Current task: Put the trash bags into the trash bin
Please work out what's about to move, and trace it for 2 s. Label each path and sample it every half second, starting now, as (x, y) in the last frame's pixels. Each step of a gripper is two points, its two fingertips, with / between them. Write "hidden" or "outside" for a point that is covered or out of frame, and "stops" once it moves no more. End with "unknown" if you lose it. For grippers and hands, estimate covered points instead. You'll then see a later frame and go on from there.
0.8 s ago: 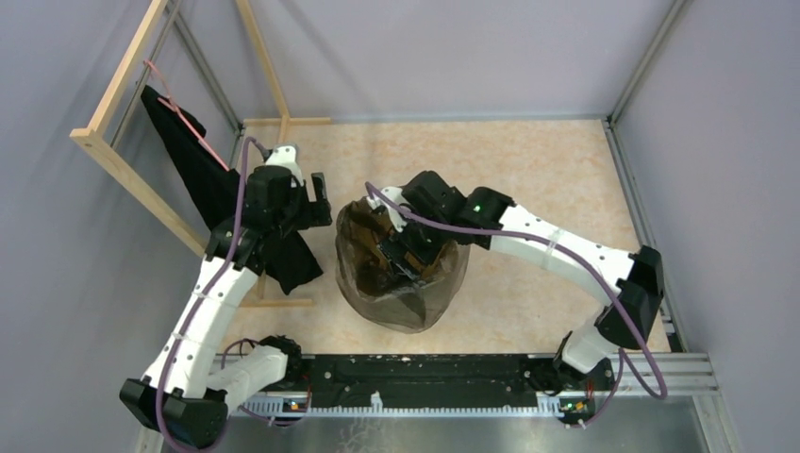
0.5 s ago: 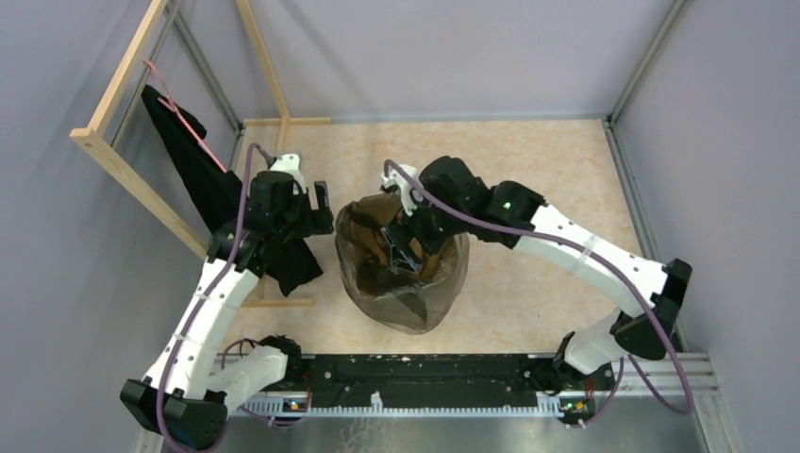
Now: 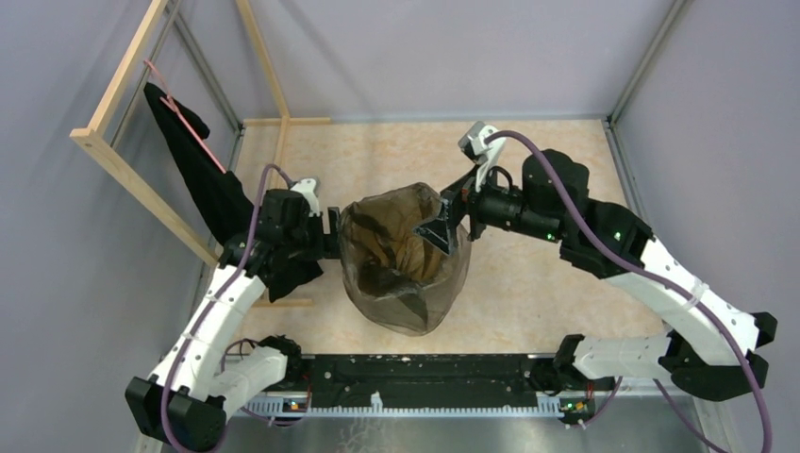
trash bin lined with translucent bag: (404, 258) (455, 260) (492, 265) (530, 271) (564, 275)
robot's left gripper: (318, 246)/(348, 246) (374, 245)/(403, 249) (473, 231)/(500, 238) (461, 203)/(494, 215) (323, 134)/(364, 154)
robot's right gripper: (413, 226)/(439, 193) (429, 228)/(458, 198) (460, 222)/(491, 194) (467, 221)/(500, 195) (519, 187)/(558, 163)

